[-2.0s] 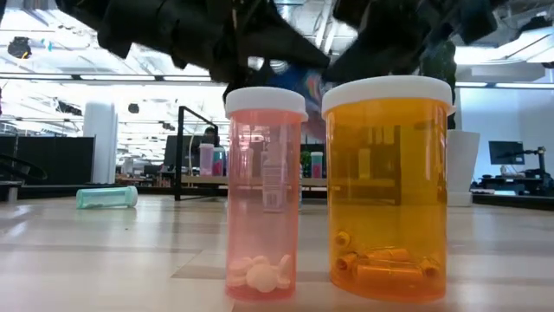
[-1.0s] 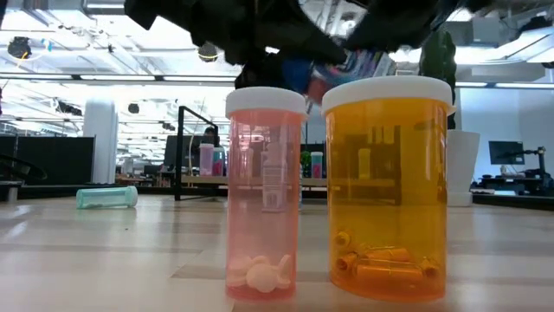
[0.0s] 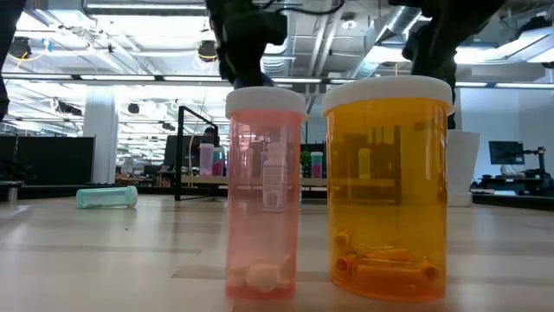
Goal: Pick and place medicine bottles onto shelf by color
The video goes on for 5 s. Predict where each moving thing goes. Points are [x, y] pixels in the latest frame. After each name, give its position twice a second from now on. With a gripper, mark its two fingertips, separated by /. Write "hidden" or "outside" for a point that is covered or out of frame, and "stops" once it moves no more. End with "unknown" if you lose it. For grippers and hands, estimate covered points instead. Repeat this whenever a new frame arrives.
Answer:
clear bottle with blue lid: [257, 107] [248, 134] [241, 146] [238, 151] stops
robot's left gripper: [257, 105]/[259, 100] [248, 134]/[252, 133] [237, 146]/[241, 146] [237, 152]/[240, 153] [235, 149]/[239, 153] [243, 123]/[247, 125] [200, 60]/[197, 48] outside [96, 13]/outside [87, 24]/[80, 9] [88, 24]/[82, 10]
robot's right gripper: [432, 57]/[412, 82] [432, 56]/[412, 82] [434, 58]/[414, 83] [433, 57]/[412, 82] [433, 57]/[412, 82] [431, 55]/[411, 81] [396, 20]/[381, 55] [336, 104]/[333, 123] [288, 102]/[279, 111] [286, 126]/[272, 130] [286, 126]/[273, 131]

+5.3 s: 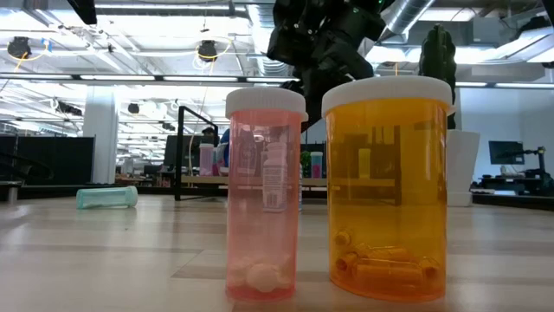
white bottle with blue label: [282, 178] [282, 178] [282, 178] [282, 178] [282, 178] [288, 177] [291, 164] [293, 148] [299, 153] [308, 158] [308, 158]
robot's left gripper: [92, 24]/[87, 10] [96, 23]/[92, 9] [98, 24]/[95, 10] [99, 24]/[95, 10] [100, 25]/[97, 12] [102, 26]/[98, 13] [106, 26]/[102, 16] [129, 27]/[130, 20] [168, 49]/[171, 50] [169, 41]/[169, 43] [167, 40]/[167, 41]
robot's right gripper: [293, 129]/[279, 135] [292, 126]/[277, 134] [295, 128]/[278, 135] [291, 134]/[273, 139] [288, 155]/[271, 158] [286, 156]/[277, 158] [298, 122]/[292, 128] [289, 133]/[297, 140] [292, 138]/[301, 144] [300, 145]/[310, 148] [299, 145]/[310, 148]

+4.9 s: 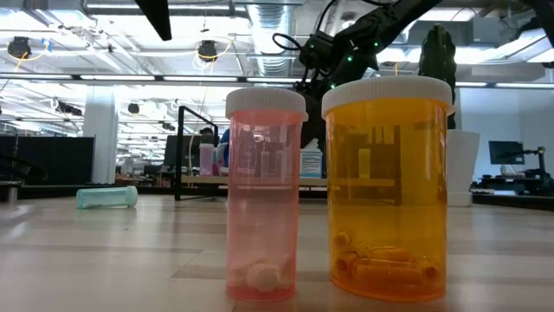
large orange pill bottle: [388, 187] [388, 187] [388, 187] [388, 187] [388, 187] [388, 187] [388, 187] [392, 189] [384, 163] [368, 120] [352, 77]
robot's left gripper: [167, 40]/[167, 41] [166, 40]/[167, 41] [164, 38]/[159, 36] [139, 22]/[127, 12] outside outside outside stops
robot's right gripper: [299, 145]/[309, 148] [303, 126]/[312, 130] [333, 118]/[335, 125] [354, 56]/[339, 78] outside outside [384, 20]/[331, 82] [400, 43]/[343, 95] [421, 89]/[354, 136] [412, 86]/[361, 126] [353, 18]/[331, 59]

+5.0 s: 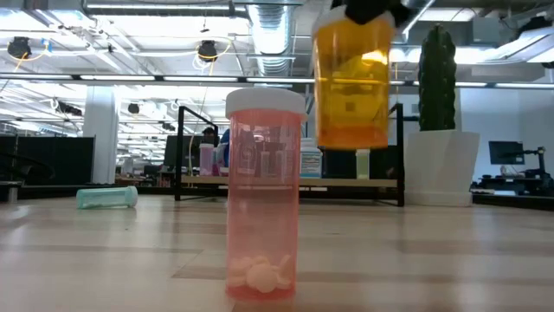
large orange pill bottle: [352, 77] [315, 109] [323, 139] [337, 156] [337, 158] [338, 159] stops
robot's left gripper: outside outside outside [156, 12]/outside [155, 14]/outside [154, 15]/outside stops
robot's right gripper: [353, 18]/[331, 59] [296, 84]/[297, 91] [322, 143]/[328, 143] [331, 148]/[339, 147] [327, 145]/[336, 146] [328, 145]/[338, 147] [331, 147]/[340, 148] [330, 147]/[337, 148] [330, 147]/[336, 148] [329, 147]/[337, 148] [331, 127]/[338, 127]

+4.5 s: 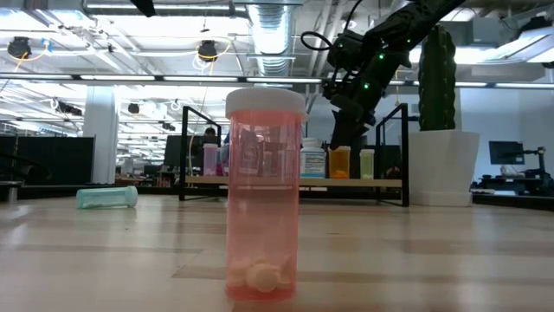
small pale yellow pill bottle: hidden hidden hidden hidden hidden hidden hidden hidden hidden [186, 93] [240, 102]
robot's left gripper: [152, 16]/[154, 1] [151, 16]/[154, 1] [152, 16]/[154, 1] [151, 15]/outside outside outside outside outside outside [150, 88]/[156, 76] [232, 92]/[238, 84]
robot's right gripper: [329, 147]/[337, 148] [331, 127]/[338, 127] [332, 103]/[335, 112] [342, 43]/[335, 67] outside/[389, 9] [404, 45]/[391, 77] [401, 63]/[390, 89] [395, 65]/[386, 90] [396, 81]/[386, 92] [389, 102]/[386, 98] [402, 96]/[403, 103]

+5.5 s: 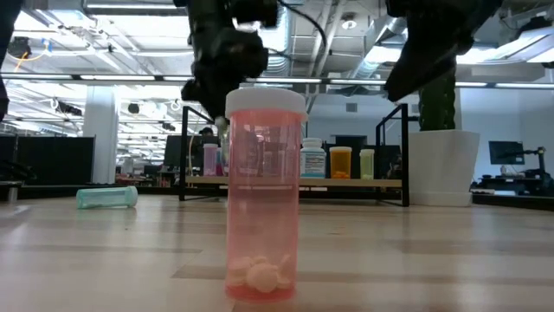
small pale yellow pill bottle: [228, 139] [225, 177] [225, 185] [225, 185] [225, 185] [225, 185] [225, 185] [225, 185] [227, 184] [229, 182] [231, 180]
robot's left gripper: [225, 129]/[230, 125] [223, 172]/[227, 171] [225, 176]/[231, 175] [216, 164]/[223, 164] [161, 110]/[161, 110] [114, 72]/[128, 68] [108, 63]/[125, 57] stops
robot's right gripper: [386, 89]/[390, 99] [377, 92]/[381, 100] [368, 96]/[375, 103] [369, 96]/[375, 103] [337, 87]/[346, 99] [260, 107]/[268, 114] [219, 142]/[232, 144] [219, 149]/[233, 153] [209, 171]/[225, 175] [213, 174]/[224, 177] [220, 156]/[228, 158]

